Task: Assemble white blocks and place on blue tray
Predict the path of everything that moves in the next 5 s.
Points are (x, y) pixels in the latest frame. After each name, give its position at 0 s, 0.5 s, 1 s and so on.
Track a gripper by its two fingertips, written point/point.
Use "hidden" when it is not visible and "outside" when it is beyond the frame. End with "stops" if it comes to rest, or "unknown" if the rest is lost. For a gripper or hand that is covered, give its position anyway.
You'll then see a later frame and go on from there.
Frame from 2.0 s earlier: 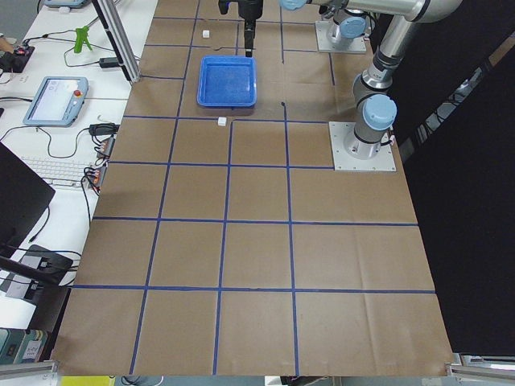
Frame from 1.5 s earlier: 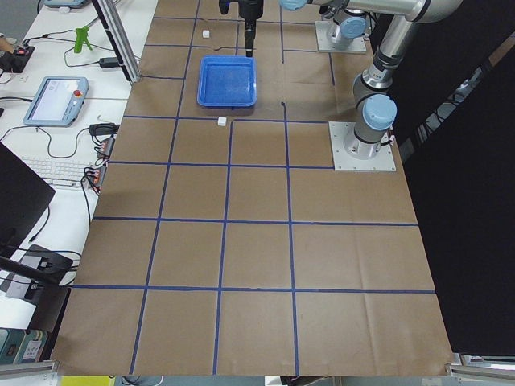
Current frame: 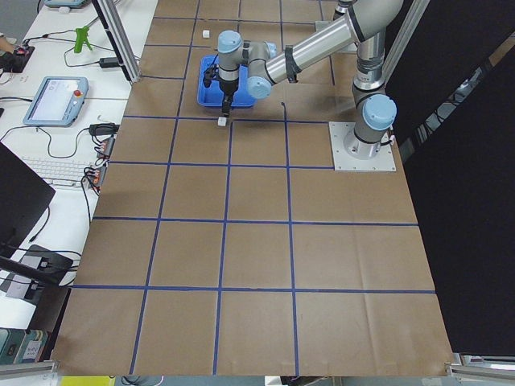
small white block: (222, 121) (222, 121) (221, 121) (219, 120) (218, 114) (219, 95) (223, 83) (225, 81) (227, 83) stops
small white block: (206, 34) (206, 34) (206, 34) (206, 34) (206, 34) (206, 34) (206, 34) (208, 31) (212, 25) (216, 20) (219, 28)
right gripper: (224, 117)/(226, 105) (222, 124)/(223, 114) (219, 126)/(221, 117) (217, 125)/(220, 117) (215, 118)/(220, 112) (215, 96)/(223, 94) (219, 83)/(227, 83) (220, 79)/(231, 79) (219, 77)/(234, 79) (218, 76)/(237, 78) (222, 72)/(240, 71)
left gripper: outside outside outside outside (197, 27)/(215, 26) (198, 30)/(214, 29) (201, 32)/(212, 32) (204, 30)/(213, 30) (209, 24)/(217, 24) (213, 19)/(221, 19) (216, 26)/(224, 26)

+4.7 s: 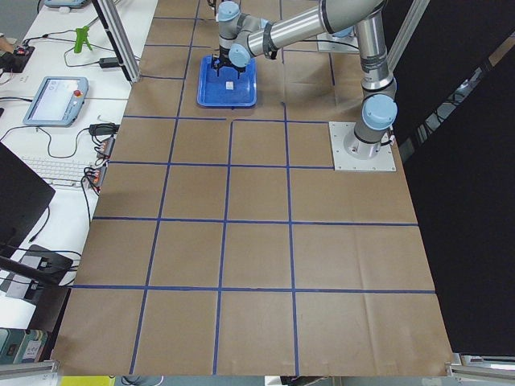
small white block: (218, 18) (220, 36) (222, 55) (225, 70) (227, 77) (230, 81) stops
right gripper: (218, 76)/(238, 78) (225, 68)/(241, 66) (231, 61)/(244, 54) (238, 56)/(247, 46) (244, 56)/(251, 47) (249, 56)/(253, 47) stops
left gripper: (215, 16)/(223, 16) (217, 35)/(225, 35) (218, 54)/(226, 54) (221, 69)/(229, 69) (223, 75)/(232, 75) (225, 79)/(234, 79) (226, 79)/(235, 80) (226, 79)/(235, 80) (226, 80)/(235, 80) (226, 80)/(235, 80) (223, 76)/(236, 77)

